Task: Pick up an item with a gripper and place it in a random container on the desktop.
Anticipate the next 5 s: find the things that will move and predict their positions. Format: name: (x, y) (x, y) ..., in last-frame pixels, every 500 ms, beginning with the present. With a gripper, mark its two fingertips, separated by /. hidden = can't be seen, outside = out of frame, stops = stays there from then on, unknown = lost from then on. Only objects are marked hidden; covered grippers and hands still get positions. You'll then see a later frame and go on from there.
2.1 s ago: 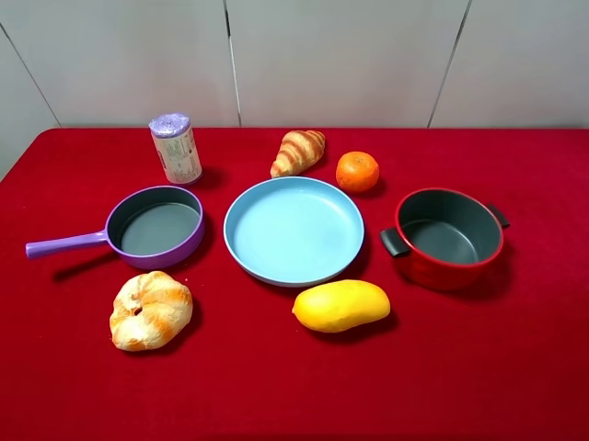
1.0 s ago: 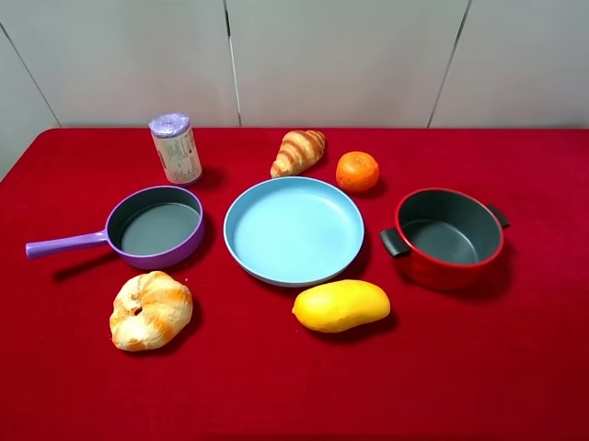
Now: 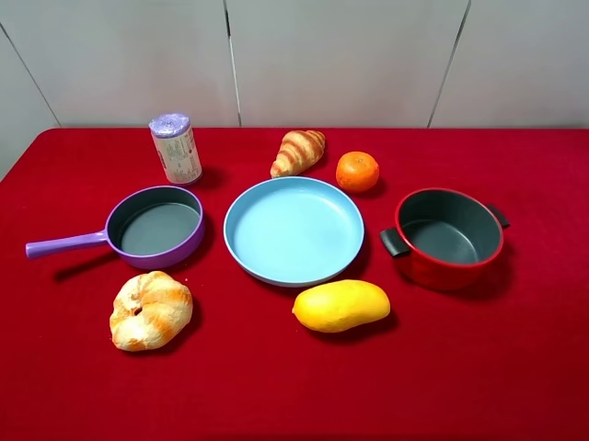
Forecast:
black robot gripper: outside outside outside outside outside (72, 180)/(78, 168) (144, 122)/(151, 113) (227, 106)/(234, 96) (281, 122)/(287, 113) (298, 139)/(302, 129) (306, 152)/(302, 137)

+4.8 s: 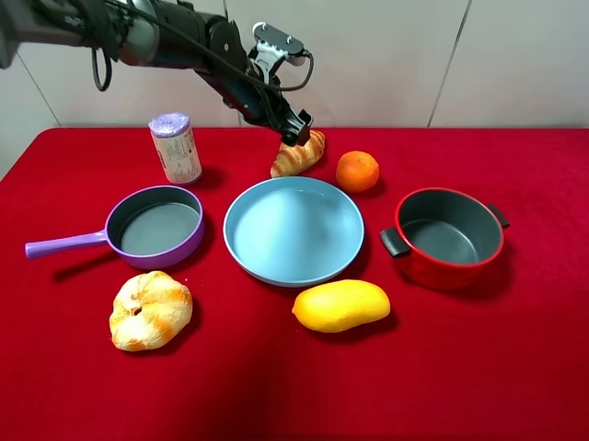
striped croissant: (298, 153) (298, 153) (298, 153) (298, 153) (298, 153) (298, 153) (297, 153) (296, 152) (293, 141) (266, 151) (239, 161)
black robot gripper: (304, 145)/(303, 134) (312, 165)/(300, 144) (311, 173)/(297, 149) (313, 169)/(294, 144) (313, 168)/(294, 143) (312, 166)/(296, 145) (311, 163)/(297, 147) (311, 161)/(296, 145) (308, 149)/(293, 133) (280, 159)/(266, 140) (253, 169)/(239, 148)

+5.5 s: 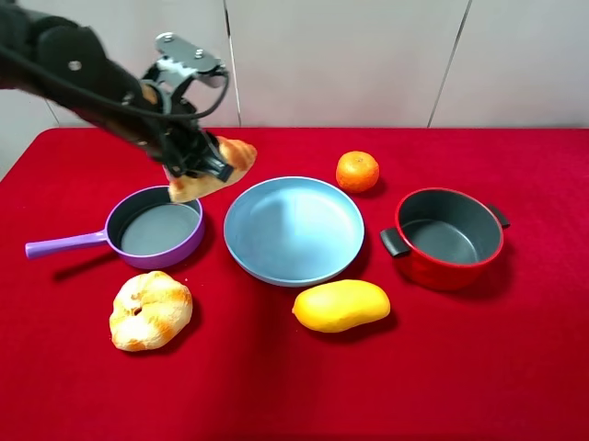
striped croissant: (213, 170) (181, 197) (163, 215) (138, 235) (132, 236) (134, 225) (138, 216) (138, 215) (140, 223) stops
black robot gripper: (226, 178)/(214, 155) (195, 206)/(183, 183) (177, 224)/(167, 202) (153, 241)/(143, 219) (147, 242)/(137, 220) (149, 233)/(140, 210) (151, 227)/(141, 204) (151, 226)/(142, 203) (156, 221)/(149, 198) (161, 218)/(152, 196) (161, 216)/(152, 193)

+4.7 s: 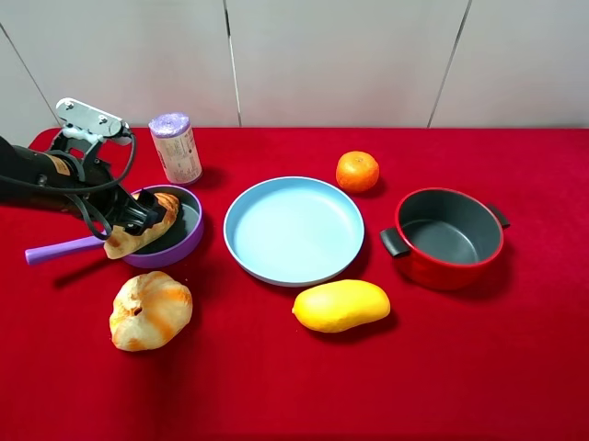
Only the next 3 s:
black robot gripper: (163, 218)/(153, 196) (157, 214)/(150, 191) (114, 211)/(117, 195) (49, 258)/(54, 243) (1, 300)/(6, 284) outside outside

